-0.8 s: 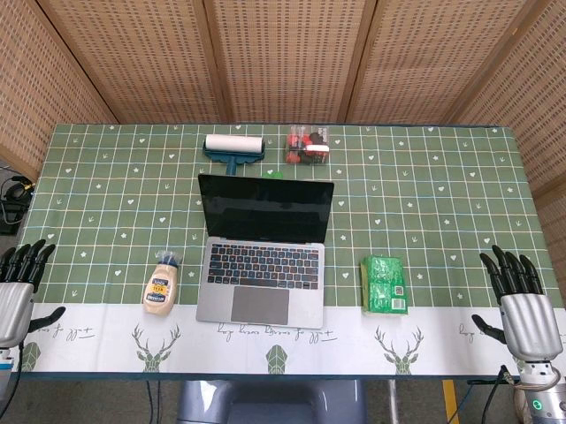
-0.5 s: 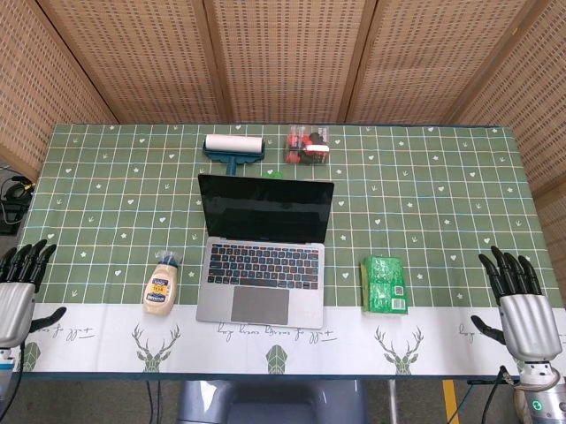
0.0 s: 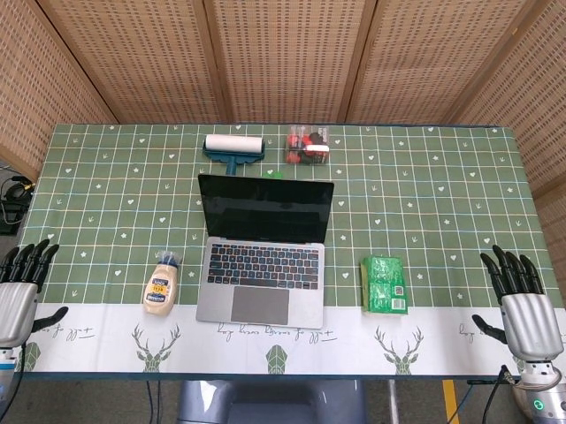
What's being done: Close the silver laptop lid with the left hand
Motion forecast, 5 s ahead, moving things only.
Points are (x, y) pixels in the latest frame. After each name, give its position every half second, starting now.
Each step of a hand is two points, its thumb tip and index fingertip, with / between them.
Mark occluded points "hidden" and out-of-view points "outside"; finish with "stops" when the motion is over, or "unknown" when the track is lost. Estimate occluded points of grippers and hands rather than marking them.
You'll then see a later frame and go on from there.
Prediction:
silver laptop: (264, 252) (264, 252) (264, 252) (264, 252) (264, 252) (263, 255) (261, 267) (260, 278) (260, 282) stops
left hand: (67, 308)/(58, 246) (81, 288)/(80, 238) (147, 232)/(162, 195) (208, 189)/(232, 163) (252, 180)/(273, 163) (263, 190)/(277, 181) (261, 213)/(274, 206) (258, 245)/(268, 241) (253, 282)/(263, 279) (249, 305)/(261, 301) (246, 312)/(258, 309)
right hand: (473, 316)/(482, 254) (474, 314)/(483, 253) (482, 310)/(494, 248) (490, 306)/(506, 244) (498, 304)/(519, 240) (499, 304)/(520, 240) (501, 304)/(524, 240) (504, 305)/(529, 241) (505, 307)/(529, 242) stops

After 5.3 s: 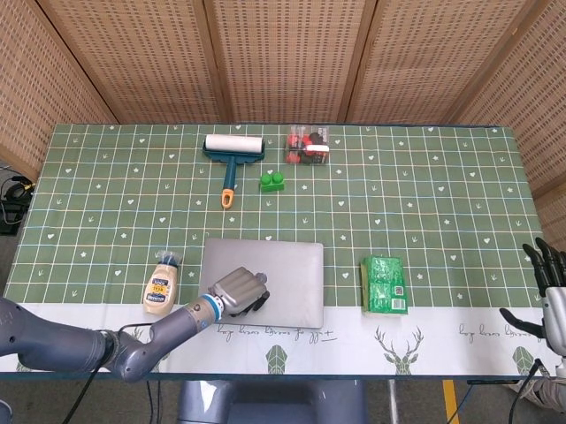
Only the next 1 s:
left hand: (243, 313)/(256, 309) (248, 296)/(268, 280) (162, 276)/(171, 223)
right hand: (501, 309)/(524, 245) (493, 312)/(512, 247) (479, 311)/(493, 248)

